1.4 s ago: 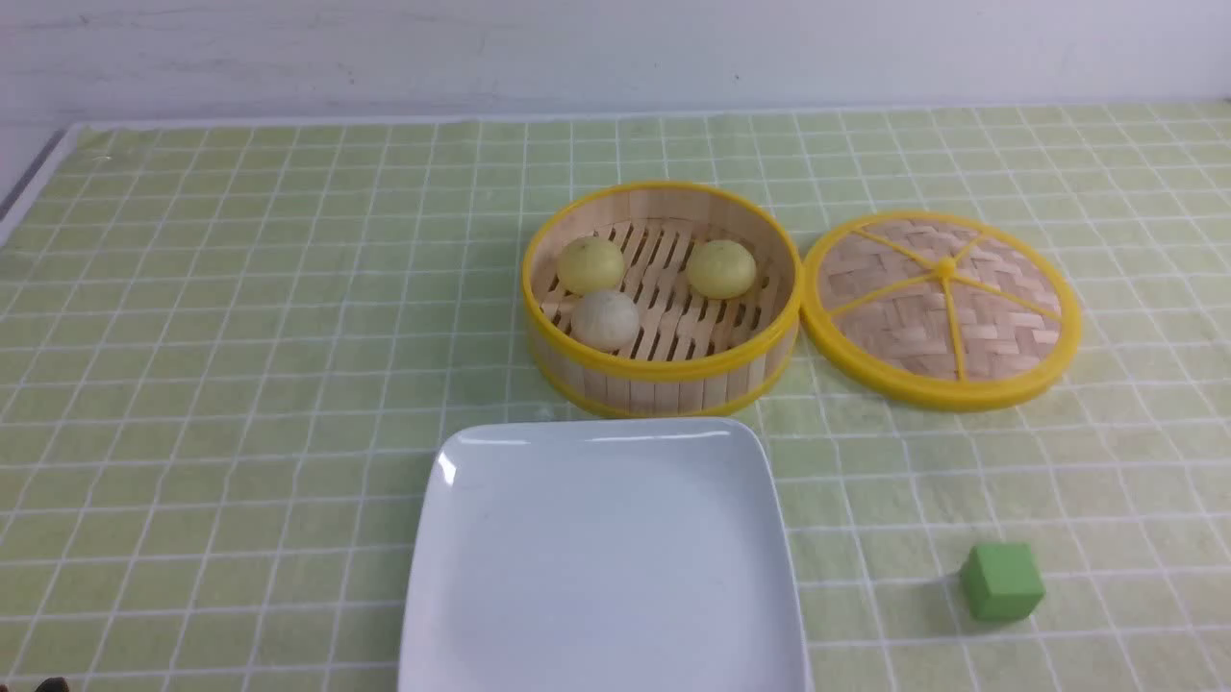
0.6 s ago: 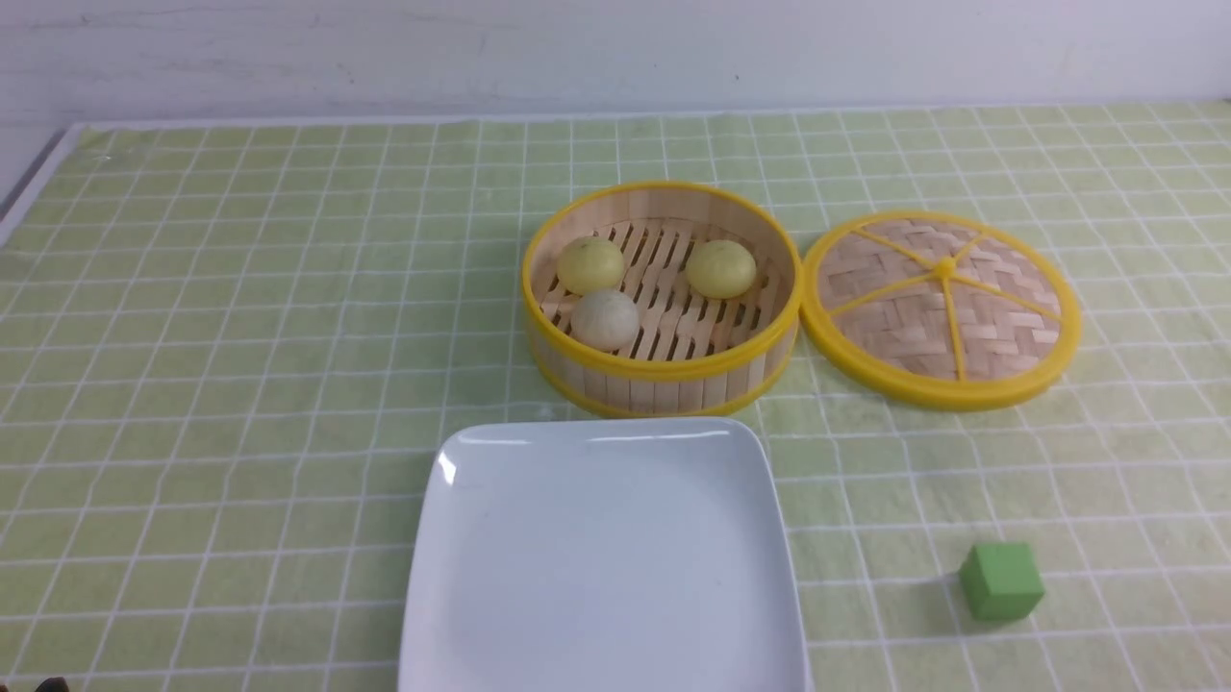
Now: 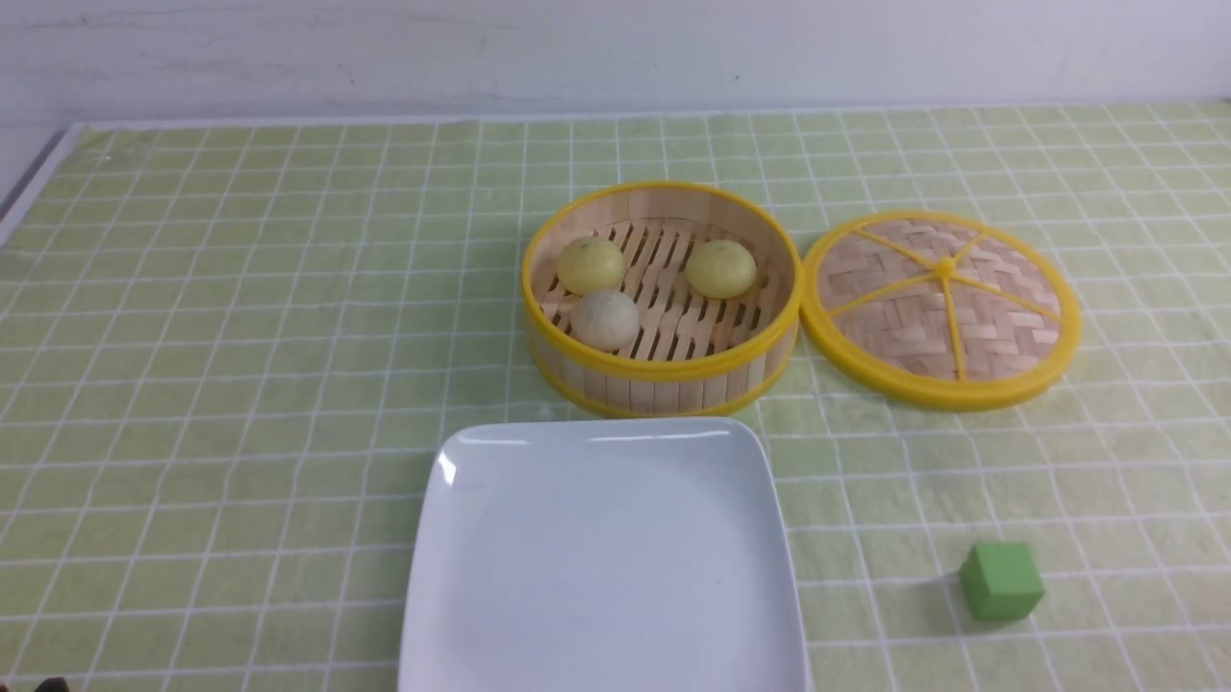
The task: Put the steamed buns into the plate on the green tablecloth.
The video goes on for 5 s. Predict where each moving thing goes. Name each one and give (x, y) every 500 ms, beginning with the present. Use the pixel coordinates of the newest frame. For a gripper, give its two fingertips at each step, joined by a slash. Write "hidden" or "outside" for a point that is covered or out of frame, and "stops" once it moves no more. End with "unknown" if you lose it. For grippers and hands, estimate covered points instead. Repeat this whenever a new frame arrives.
yellow steamed bun: (721, 269) (721, 269) (721, 269) (721, 269) (721, 269) (719, 289) (705, 390) (692, 490) (683, 570) stops
robot's left gripper: outside outside (143, 676)/(149, 648) (150, 668)/(151, 668) (220, 666)/(223, 664) (213, 671)/(229, 665) (209, 673)/(232, 664) (206, 688)/(231, 680) (203, 689)/(232, 679) (243, 554)/(248, 553) (491, 382)/(497, 381)
robot's right gripper: outside outside outside outside (816, 370)/(830, 367) (706, 234)/(750, 221) (713, 270)/(734, 264) (703, 314)/(707, 313) (659, 566)/(708, 541) (918, 329)/(918, 329) (1173, 622)/(1173, 622)

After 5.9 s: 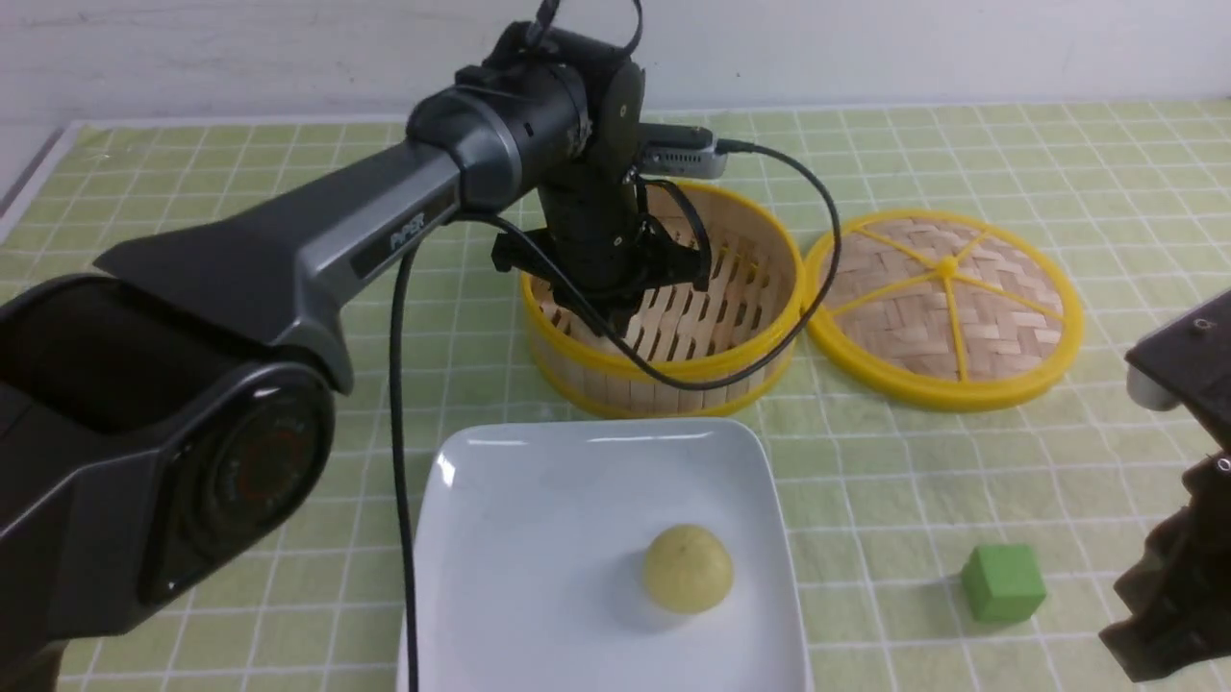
white steamed bun: (604, 319) (584, 275) (559, 479) (556, 536) stops
yellow steamed bun: hidden (591, 265) (591, 265) (591, 265) (591, 265) (589, 252) (566, 250) (507, 486) (510, 625) stops
robot's left gripper: (608, 322)/(628, 324) (566, 129)/(571, 129) (534, 517)/(553, 518) (552, 321)/(588, 317) (583, 206)/(611, 202) (576, 249)/(604, 248) (562, 70)/(565, 70) (491, 529)/(495, 530) (505, 586)/(533, 590) (491, 552)/(571, 563) (485, 559)/(566, 570)
robot's right gripper: (1133, 598)/(1135, 596) (1133, 600)/(1137, 598) (1132, 602)/(1137, 598) (1131, 603)/(1138, 597) (1129, 603)/(1139, 596) (1125, 604)/(1139, 595) (1124, 605)/(1141, 594) (1123, 606)/(1141, 593) (1210, 645)/(1219, 637) outside outside

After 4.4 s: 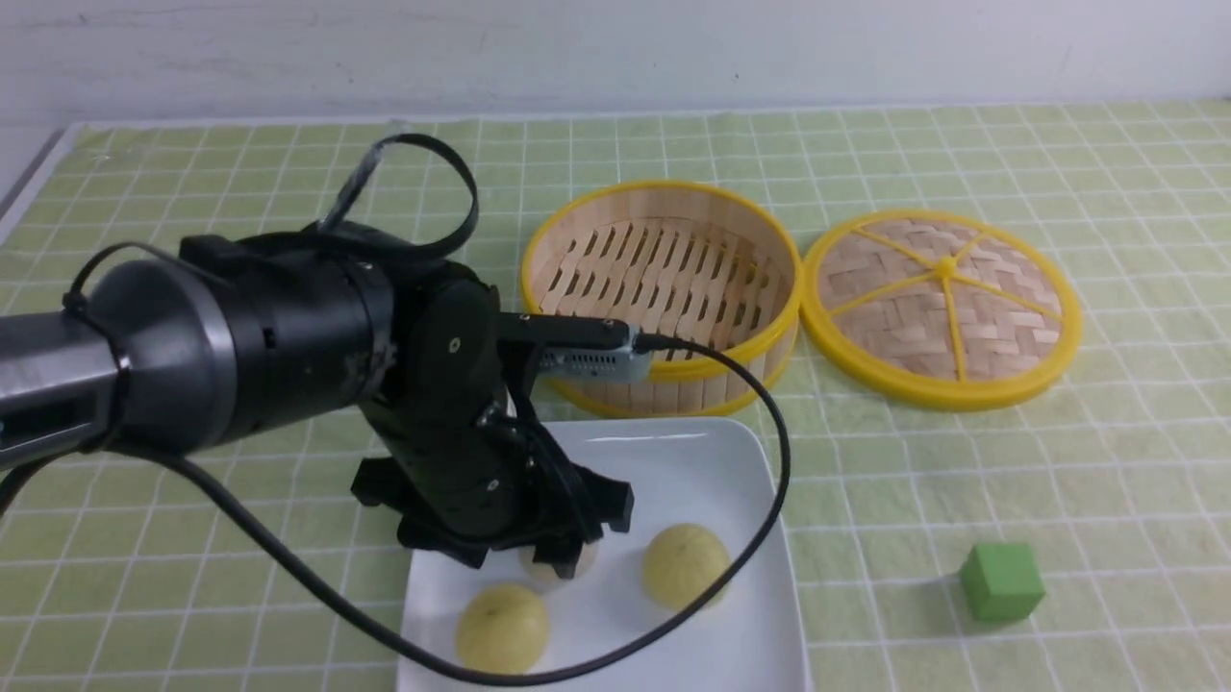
robot's left gripper: (491, 552)/(571, 563) (486, 559)/(567, 570) (505, 530)/(548, 538) (505, 514)/(505, 514) (412, 402)/(413, 402) (209, 590)/(210, 590) (220, 587)/(220, 587) (207, 636)/(207, 636) (8, 680)/(13, 679) outside outside

